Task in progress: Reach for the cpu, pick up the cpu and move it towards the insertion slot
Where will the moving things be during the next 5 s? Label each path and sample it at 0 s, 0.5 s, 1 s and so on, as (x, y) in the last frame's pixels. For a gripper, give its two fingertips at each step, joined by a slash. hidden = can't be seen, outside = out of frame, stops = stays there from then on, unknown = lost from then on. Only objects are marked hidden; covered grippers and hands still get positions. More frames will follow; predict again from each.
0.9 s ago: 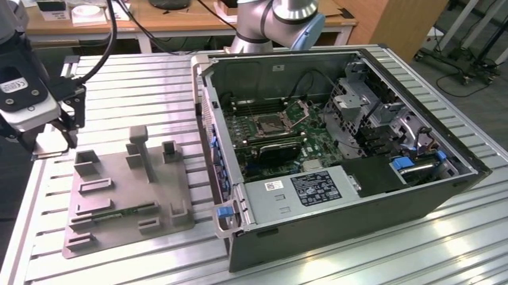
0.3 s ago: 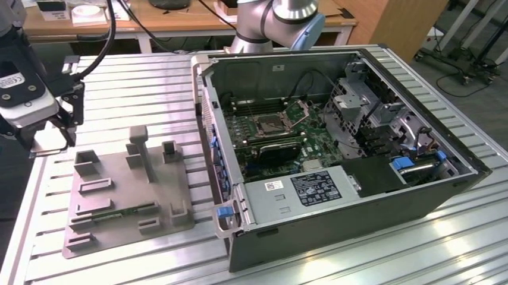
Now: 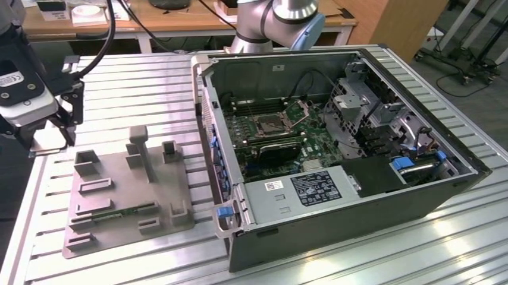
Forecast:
silver square CPU: (48, 140) (47, 139) (46, 137) (44, 134) (41, 131) (39, 128) (36, 125) (32, 120) (28, 114) (25, 108) (25, 106)
gripper: (101, 175)/(70, 181) (101, 174)/(69, 180) (100, 173)/(68, 178) (100, 172)/(67, 177) (99, 171)/(67, 177) (98, 170)/(66, 175) (95, 164)/(61, 169) (92, 159)/(57, 164) (90, 155)/(54, 160) (87, 150)/(51, 155) (88, 149)/(51, 153)

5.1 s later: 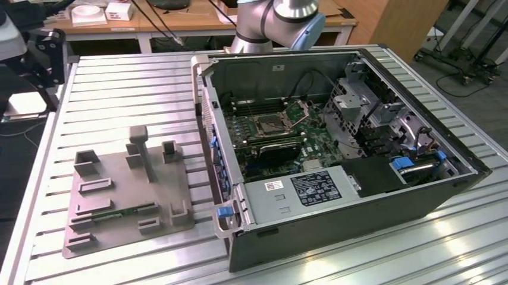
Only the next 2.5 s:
silver square CPU: (25, 105) (41, 104) (57, 103) (71, 101) (85, 100) (94, 99)
gripper: (89, 148)/(53, 153) (101, 147)/(66, 152) (115, 145)/(81, 150) (128, 143)/(94, 148) (139, 141)/(106, 146) (150, 140)/(118, 144)

